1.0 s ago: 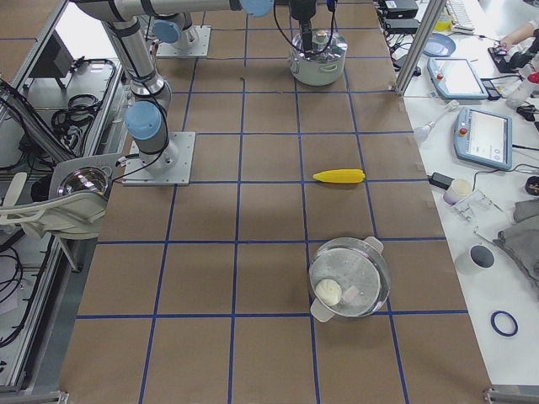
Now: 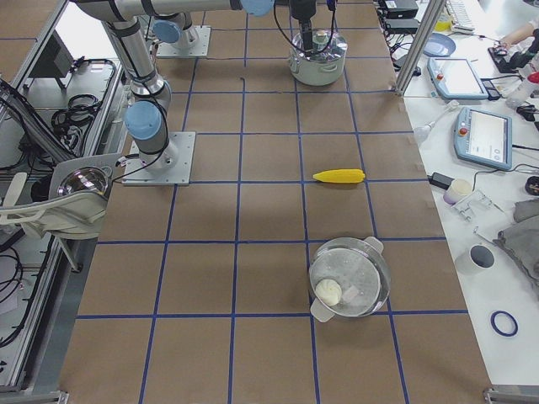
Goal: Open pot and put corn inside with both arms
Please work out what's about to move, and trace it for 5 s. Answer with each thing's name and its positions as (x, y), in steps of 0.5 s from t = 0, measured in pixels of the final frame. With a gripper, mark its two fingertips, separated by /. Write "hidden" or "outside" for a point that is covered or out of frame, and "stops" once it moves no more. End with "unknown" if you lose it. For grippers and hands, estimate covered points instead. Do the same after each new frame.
yellow corn cob: (339, 176) (339, 176) (339, 176) (339, 176) (339, 176) (339, 176) (339, 176) (339, 176) (341, 169) (344, 158) (339, 101)
glass pot lid: (319, 43) (319, 43) (319, 43) (319, 43) (319, 43) (320, 42) (321, 41) (324, 24) (318, 15) (305, 17) (299, 24)
right gripper: (308, 55)/(307, 50) (308, 55)/(307, 50) (308, 55)/(307, 50) (322, 79)/(322, 73) (341, 112)/(341, 106) (349, 141)/(349, 134) (357, 169)/(357, 162) (354, 180)/(353, 173) (351, 174)/(350, 167) (353, 162)/(352, 155) (347, 104)/(346, 98)
left gripper: outside outside outside outside outside outside (325, 36)/(324, 32) (327, 20)/(326, 16) (320, 12)/(319, 7) (307, 14)/(306, 10) (299, 20)/(299, 16)

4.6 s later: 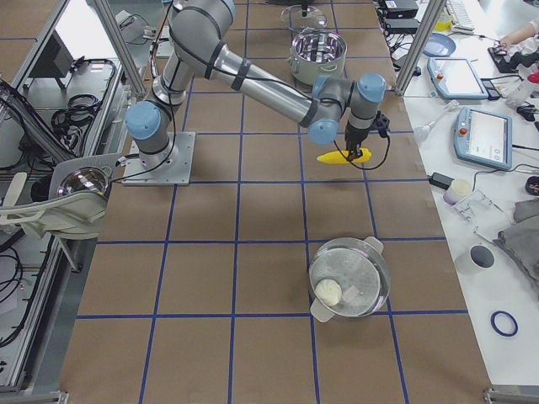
yellow corn cob: (344, 157) (339, 92) (330, 40) (315, 24) (314, 36) (318, 43) (320, 49) (321, 54) stops
glass pot lid: (303, 18) (298, 25) (294, 29) stops
right gripper: (353, 160)/(352, 153) (346, 95)/(345, 89) (335, 43)/(334, 37) (319, 26)/(318, 21) (319, 39)/(319, 33) (322, 45)/(322, 39) (326, 49)/(326, 43) (332, 50)/(332, 44) (331, 52)/(331, 46) (316, 56)/(316, 50) (302, 59)/(302, 53)
left gripper: (305, 14)/(304, 10) (298, 21)/(298, 16) (294, 25)/(294, 21) outside outside outside outside outside outside outside outside

